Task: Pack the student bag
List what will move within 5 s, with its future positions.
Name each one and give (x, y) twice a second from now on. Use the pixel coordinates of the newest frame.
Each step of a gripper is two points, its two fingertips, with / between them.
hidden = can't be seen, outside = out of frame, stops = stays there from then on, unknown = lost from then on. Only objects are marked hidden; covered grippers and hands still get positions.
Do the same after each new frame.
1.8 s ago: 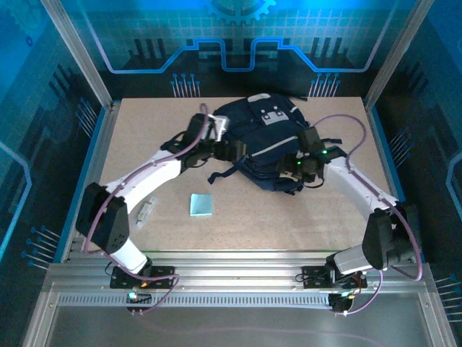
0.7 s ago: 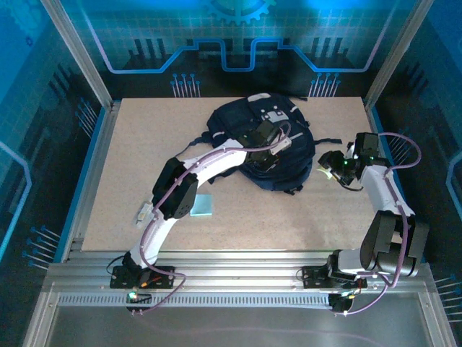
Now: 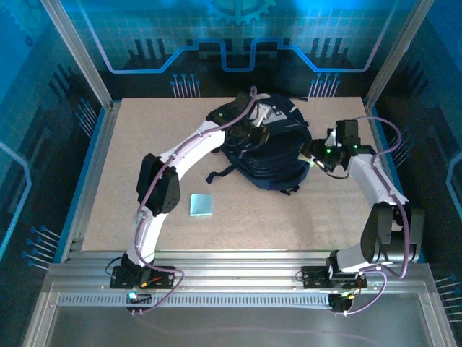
yellow sticky note pad: (308, 157) (273, 143) hidden hidden hidden hidden hidden hidden hidden hidden hidden
light blue sticky note pad: (201, 205) (201, 205) (201, 205) (201, 205) (201, 205) (201, 205) (201, 205) (226, 196) (266, 183) (307, 169) (321, 171)
robot's left gripper: (264, 137)/(265, 137) (263, 131)/(263, 131) (264, 131)/(265, 131) (262, 131)/(262, 131) (221, 128)/(242, 126) (172, 145)/(195, 138) (161, 151)/(183, 142) (161, 150)/(183, 141) (196, 144)/(219, 144) (254, 141)/(273, 152) (261, 150)/(271, 159)
robot's right gripper: (302, 152)/(312, 160) (270, 138)/(287, 150) (272, 144)/(277, 147) (271, 147)/(282, 153) (240, 193)/(264, 194) (192, 208)/(217, 201) (192, 208)/(214, 202) (205, 205)/(220, 202) (254, 158)/(271, 158) (308, 162)/(324, 166) (318, 169)/(330, 174)

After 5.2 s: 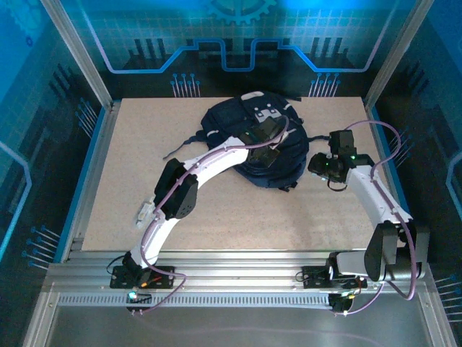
light blue sticky note pad: (321, 171) (295, 158) (279, 152) (268, 148) (267, 146) (259, 142) (258, 141) hidden hidden hidden hidden
clear plastic stationery case: (146, 212) (146, 212) (146, 212) (146, 212) (146, 212) (146, 212) (146, 212) hidden (146, 212) (152, 212) (168, 213)
robot's left gripper: (267, 153)/(267, 154) (264, 141)/(264, 141) (259, 133)/(260, 133) (262, 132)/(262, 132) (263, 133)/(264, 133) (263, 130)/(263, 130) (260, 128)/(266, 130) (208, 137)/(233, 142) (138, 178)/(162, 167) (133, 209)/(152, 192) (159, 209)/(180, 194)
robot's right gripper: (314, 166)/(325, 171) (291, 156)/(301, 161) (263, 141)/(279, 149) (263, 145)/(280, 154) (272, 153)/(281, 158) (258, 142)/(262, 145) (269, 138)/(275, 141) (276, 138)/(297, 147) (271, 154)/(292, 162) (266, 160)/(287, 167) (266, 160)/(287, 168)

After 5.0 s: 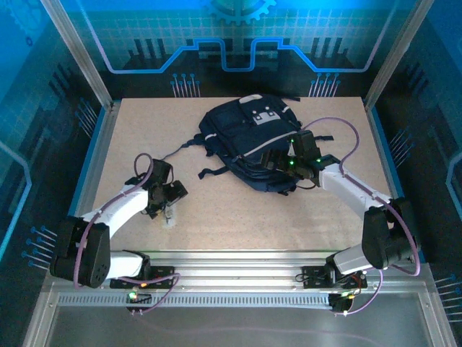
clear plastic stationery case: (168, 213) (168, 213) (174, 203) (204, 174) (219, 170) (231, 163) (286, 140) (329, 153) (321, 160) (308, 162) (311, 161)
robot's left gripper: (159, 209)/(180, 194) (157, 213)/(178, 204) (168, 200)/(178, 196) (197, 170)/(206, 165) (212, 169)/(220, 162) (207, 170)/(225, 156) (237, 137)/(260, 138) (266, 151)/(281, 164) (272, 155)/(275, 158) (269, 137)/(271, 139) (265, 142)/(278, 155)
robot's right gripper: (266, 160)/(287, 168) (266, 162)/(287, 170) (259, 165)/(281, 171) (220, 182)/(237, 180) (215, 180)/(224, 179) (222, 176)/(225, 176) (287, 151)/(291, 152) (321, 168)/(324, 171) (315, 171)/(318, 173) (302, 173)/(305, 175) (310, 170)/(313, 173)

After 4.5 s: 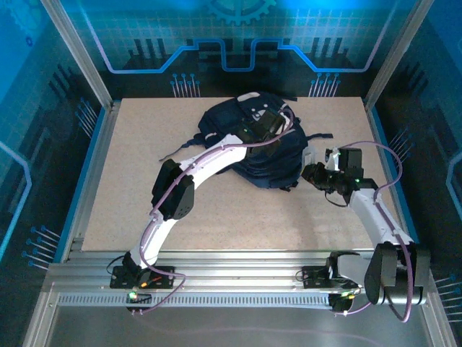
clear plastic stationery case: (308, 162) (311, 161) (313, 160) (308, 158) (278, 152) (259, 147) (256, 147) hidden hidden hidden hidden
robot's left gripper: (269, 137)/(271, 139) (265, 142)/(278, 155) (269, 146)/(273, 150) (269, 143)/(269, 143) (264, 131)/(265, 132) (262, 126)/(263, 126) (264, 124)/(264, 124) (251, 126)/(271, 128) (205, 142)/(224, 136) (210, 154)/(222, 148) (211, 154)/(222, 149)
robot's right gripper: (302, 173)/(305, 175) (310, 170)/(313, 173) (312, 170)/(316, 173) (300, 170)/(303, 172) (271, 157)/(273, 159) (246, 144)/(249, 146) (257, 141)/(267, 150) (283, 154)/(295, 161) (254, 175)/(265, 179) (231, 158)/(241, 162) (239, 164)/(247, 167)

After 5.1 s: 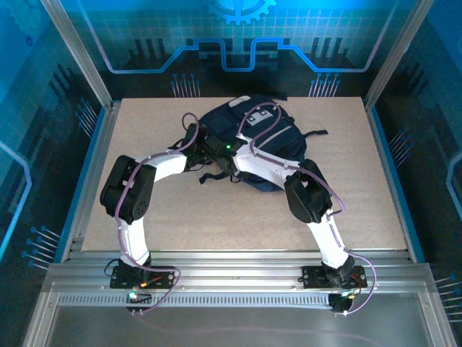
navy blue backpack: (255, 141) (259, 142) (263, 143) (268, 144) (263, 144) (258, 145) (254, 145) (251, 145) (241, 142) (233, 139) (235, 138)
robot's left gripper: (211, 154)/(222, 149) (210, 153)/(221, 148) (208, 150)/(222, 141) (204, 138)/(217, 129) (203, 161)/(215, 148) (216, 165)/(223, 155) (221, 161)/(222, 160) (214, 157)/(214, 157) (188, 137)/(200, 123) (179, 157)/(193, 140) (201, 163)/(201, 163)
robot's right gripper: (240, 163)/(247, 166) (242, 163)/(244, 164) (249, 169)/(250, 169) (266, 177)/(267, 177) (243, 169)/(244, 169) (230, 167)/(230, 167) (250, 173)/(251, 173) (293, 164)/(294, 164) (250, 171)/(251, 171) (222, 165)/(223, 165) (230, 174)/(230, 173)

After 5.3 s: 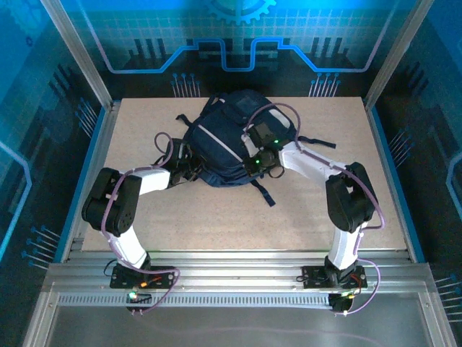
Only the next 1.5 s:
robot's left gripper: (202, 162)/(202, 162) (194, 164)/(202, 155) (146, 150)/(170, 141) (131, 174)/(155, 166)
robot's right gripper: (251, 169)/(251, 169) (262, 161)/(271, 158) (315, 164)/(331, 164) (312, 167)/(337, 169)

